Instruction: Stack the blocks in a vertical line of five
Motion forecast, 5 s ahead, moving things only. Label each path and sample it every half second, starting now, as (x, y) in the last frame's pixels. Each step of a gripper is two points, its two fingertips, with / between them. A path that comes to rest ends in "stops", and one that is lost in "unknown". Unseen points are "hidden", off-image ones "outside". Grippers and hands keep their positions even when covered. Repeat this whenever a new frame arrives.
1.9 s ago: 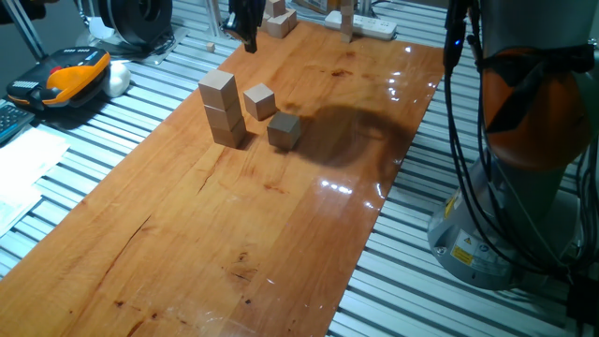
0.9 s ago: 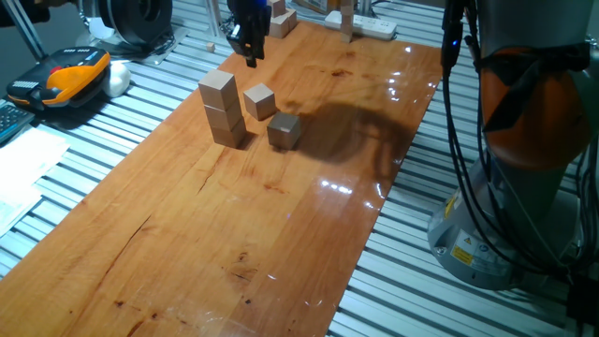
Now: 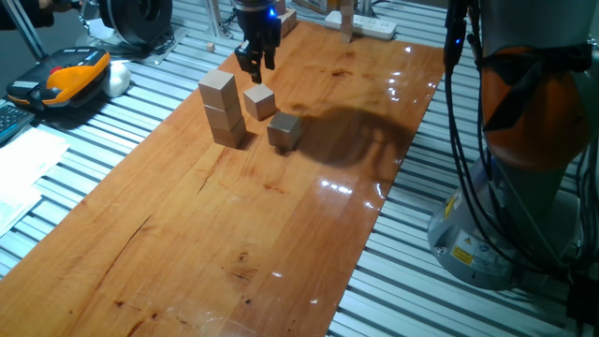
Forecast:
gripper: (257, 79)/(269, 67) (259, 90)/(276, 74) (260, 101)/(276, 85) (268, 109)/(278, 96) (276, 110)/(285, 97) (276, 111)/(288, 92) (276, 109)/(285, 96) stops

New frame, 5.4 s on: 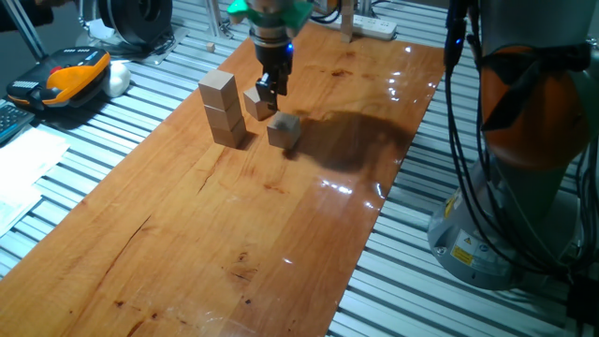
gripper: (273, 107)/(282, 94) (274, 107)/(282, 94) (274, 107)/(281, 94) (274, 108)/(282, 94) (272, 111)/(284, 94) (275, 122)/(287, 104) (275, 126)/(286, 108) (271, 134)/(284, 116) (280, 120)/(293, 102) (277, 126)/(291, 108) (278, 128)/(291, 110)

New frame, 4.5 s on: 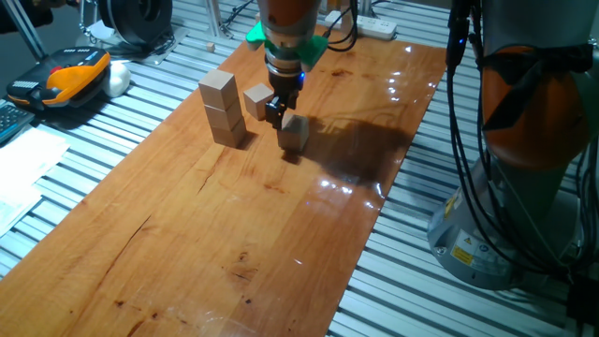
wooden cube block: (293, 133) (293, 133) (293, 133) (293, 133) (294, 133) (293, 128) (291, 117) (288, 100) (279, 86) (271, 84) (269, 83)
gripper: (277, 127)/(291, 108) (278, 128)/(291, 110) (277, 132)/(290, 113) (280, 133)/(293, 115) (283, 133)/(294, 117) (285, 132)/(295, 117) (282, 120)/(291, 105) (277, 102)/(287, 87) (269, 86)/(280, 71) (260, 83)/(272, 67) (254, 84)/(268, 68)

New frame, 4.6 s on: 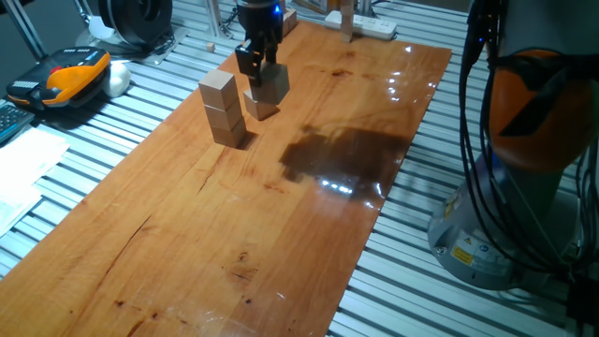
wooden cube block: (270, 83) (269, 83) (268, 83) (267, 83) (266, 84) (266, 84) (269, 82) (268, 81) (262, 76) (255, 71) (246, 68)
gripper: (258, 83)/(271, 67) (254, 84)/(268, 68) (255, 84)/(268, 67) (255, 84)/(268, 68) (255, 84)/(268, 67) (254, 84)/(268, 68) (255, 84)/(269, 67) (255, 84)/(269, 67) (252, 79)/(266, 62) (244, 72)/(258, 56) (232, 68)/(247, 53)

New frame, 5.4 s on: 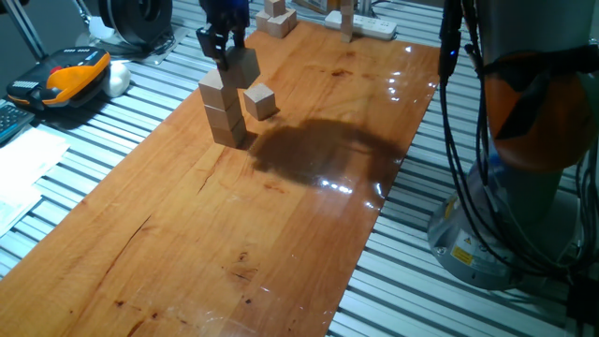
wooden cube block: (240, 68) (237, 68) (237, 68) (236, 68) (236, 69) (233, 66) (225, 62) (217, 58) stops
gripper: (225, 67)/(240, 52) (222, 68)/(237, 52) (223, 67)/(237, 52) (223, 67)/(237, 52) (223, 67)/(237, 52) (219, 63)/(234, 47) (209, 58)/(224, 42) (201, 56)/(216, 40) stops

